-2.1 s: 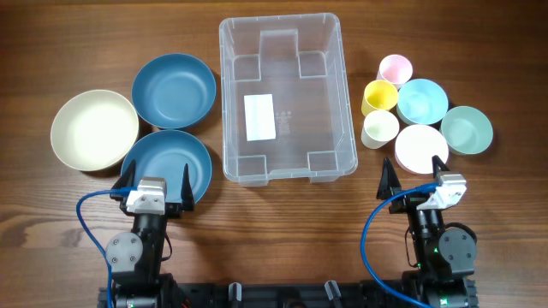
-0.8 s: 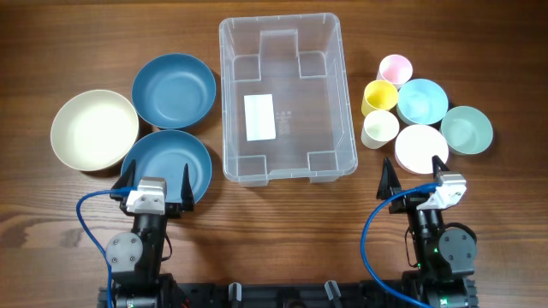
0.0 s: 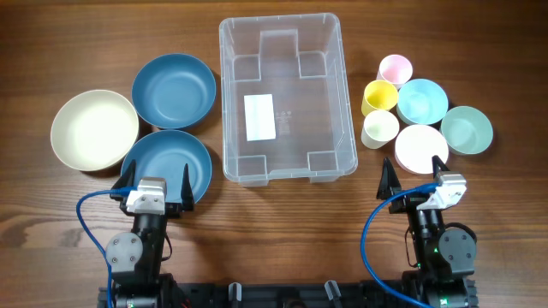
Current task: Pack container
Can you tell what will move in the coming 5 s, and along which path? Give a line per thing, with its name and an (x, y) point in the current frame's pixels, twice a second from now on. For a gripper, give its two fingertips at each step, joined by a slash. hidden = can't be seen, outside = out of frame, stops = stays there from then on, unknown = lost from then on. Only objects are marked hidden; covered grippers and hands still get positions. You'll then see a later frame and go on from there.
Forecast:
large dark blue bowl: (167, 172) (167, 172) (167, 172) (167, 172) (167, 172) (167, 172) (167, 172) (167, 169) (167, 162) (177, 152) (214, 91)
large dark blue bowl: (174, 91) (174, 91) (174, 91) (174, 91) (174, 91) (174, 91) (174, 91) (174, 87) (174, 74) (174, 68) (174, 68)
large cream bowl: (94, 130) (94, 130) (94, 130) (94, 130) (94, 130) (94, 130) (94, 130) (92, 129) (85, 127) (81, 126) (81, 126)
robot's left gripper: (136, 161)/(184, 165) (140, 159)/(188, 165) (174, 157)/(215, 177) (139, 163)/(175, 151) (131, 163)/(168, 146) (108, 198)/(142, 166) (97, 220)/(120, 181) (132, 203)/(146, 181) (148, 197)/(148, 197) (141, 180)/(141, 180) (176, 111)/(176, 111)

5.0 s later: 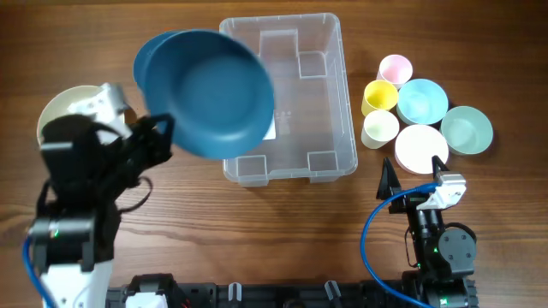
large dark blue bowl: (208, 94) (278, 61) (297, 58) (293, 72) (289, 91) (289, 94) (289, 94) (289, 94) (290, 94) (292, 94) (295, 94)
large dark blue bowl: (174, 68) (174, 68) (174, 68) (174, 68) (174, 68) (174, 68) (174, 68) (178, 69) (184, 71) (184, 56) (204, 32)
robot's left gripper: (171, 116)/(171, 116) (246, 69)/(247, 68) (252, 69)/(253, 69) (247, 74)/(257, 72) (221, 54)/(241, 48) (130, 99)/(153, 75) (166, 107)/(179, 86) (170, 109)/(181, 90) (176, 110)/(180, 103) (172, 98)/(172, 98) (174, 53)/(174, 53)

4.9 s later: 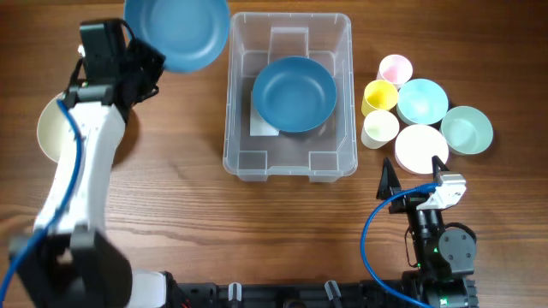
large dark blue bowl: (176, 26) (278, 48) (301, 84) (294, 92) stops
large cream bowl: (81, 126) (81, 126) (81, 126) (81, 126) (81, 126) (81, 126) (81, 125) (81, 124) (90, 122) (98, 78) (190, 35)
robot's left gripper: (160, 59)/(160, 59) (238, 74)/(239, 73) (259, 96)/(265, 93) (246, 88)/(274, 75) (149, 110)/(177, 83) (54, 162)/(65, 118) (68, 184)/(79, 145) (78, 168)/(83, 155) (81, 161)/(81, 161) (80, 129)/(80, 129) (169, 64)/(169, 63)

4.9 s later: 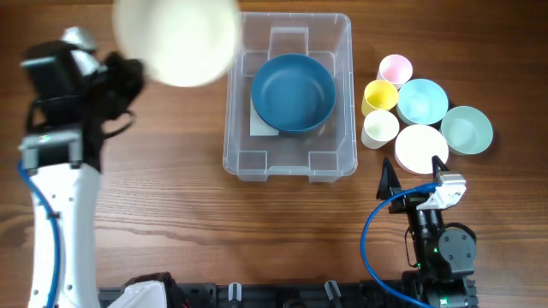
large cream bowl: (177, 27) (274, 82) (293, 91) (293, 90) (293, 90) (293, 90) (292, 98) stops
robot's left gripper: (149, 63)/(150, 63) (240, 76)/(244, 74) (234, 77)/(258, 67) (288, 104)/(288, 104) (287, 132)/(287, 132) (277, 162)/(277, 162) (292, 158)/(292, 158) (297, 135)/(297, 135) (284, 115)/(284, 115) (290, 122)/(290, 122) (303, 132)/(303, 132)

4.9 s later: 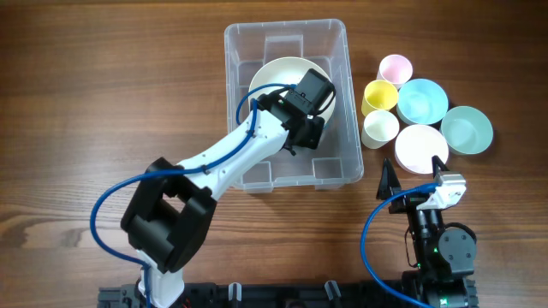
large dark blue bowl: (292, 102) (292, 102) (292, 102) (292, 102) (292, 102) (291, 98) (291, 91) stops
large cream bowl: (292, 98) (292, 98) (292, 98) (292, 98) (292, 98) (291, 94) (291, 87) stops
robot's left gripper: (304, 131)/(304, 131) (302, 132)/(302, 132) (300, 119)/(300, 119) (301, 140)/(301, 140) (303, 146)/(303, 146) (300, 140)/(300, 140) (300, 129)/(300, 129) (299, 117)/(299, 117) (165, 53)/(198, 40) (114, 63)/(152, 35) (114, 63)/(152, 35)

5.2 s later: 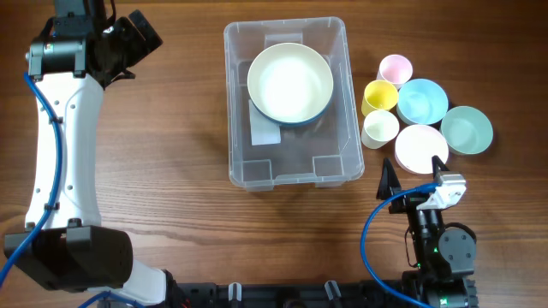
robot's right gripper: (388, 158)/(433, 157) (389, 158)/(433, 157) (395, 154)/(440, 156) (409, 103)/(457, 114) (462, 123)/(505, 150) (444, 145)/(476, 171) (436, 156)/(457, 172) (434, 161)/(450, 174) (434, 161)/(445, 171) (436, 164)/(440, 167) (437, 166)/(438, 166)

